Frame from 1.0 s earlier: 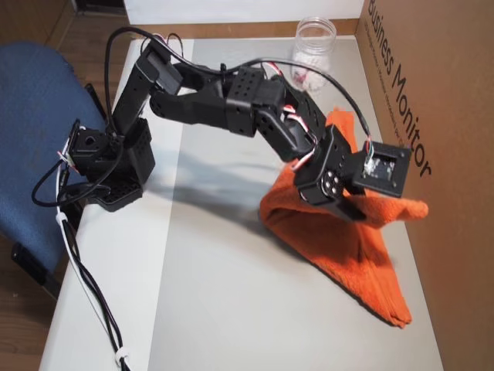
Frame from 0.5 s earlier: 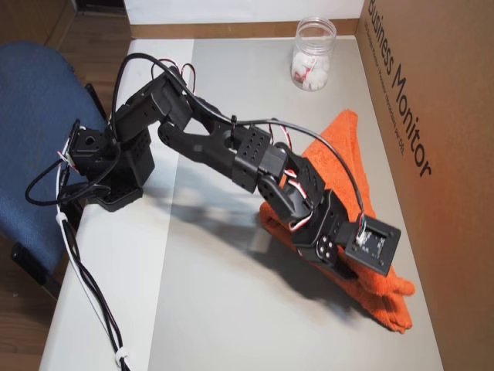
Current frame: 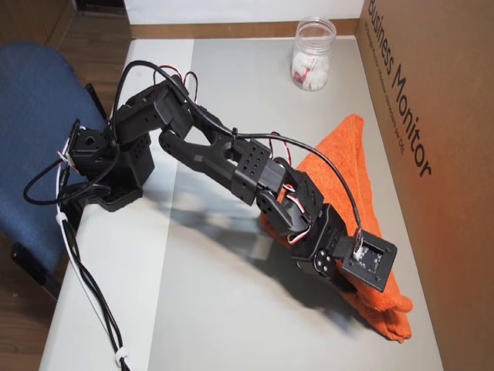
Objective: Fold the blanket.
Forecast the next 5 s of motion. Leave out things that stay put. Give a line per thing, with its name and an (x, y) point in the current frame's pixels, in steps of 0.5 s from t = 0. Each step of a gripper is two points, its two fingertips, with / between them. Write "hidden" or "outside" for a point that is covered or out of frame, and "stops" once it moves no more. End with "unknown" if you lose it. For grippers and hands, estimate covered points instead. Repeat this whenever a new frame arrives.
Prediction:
orange towel: (343, 226) (342, 227) (342, 227) (342, 227) (342, 227) (341, 226) (338, 224) (332, 221) (312, 213) (296, 207) (286, 203)
black robot gripper: (357, 293)/(362, 287) (354, 307)/(365, 275) (353, 286)/(363, 255) (360, 234)/(366, 218) (349, 212)/(352, 206) (332, 215)/(335, 210) (322, 211)/(325, 206) (312, 207)/(315, 202) (294, 198)/(297, 194) (279, 193)/(282, 188) (269, 189)/(272, 184)

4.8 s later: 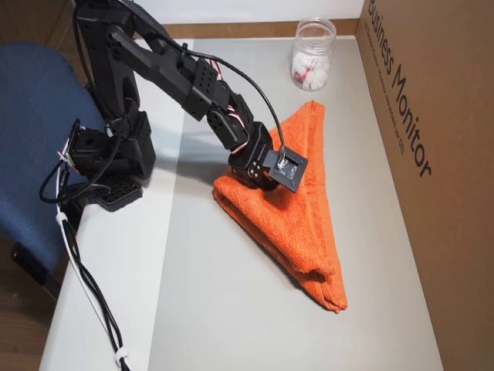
black robot gripper: (271, 190)/(274, 185) (269, 185)/(272, 180) (283, 169)/(286, 164) (288, 142)/(291, 138) (277, 109)/(279, 104) (251, 99)/(253, 94) (233, 119)/(236, 113) (227, 141)/(229, 135) (222, 159)/(224, 154) (206, 171)/(208, 166) (200, 174)/(202, 169)

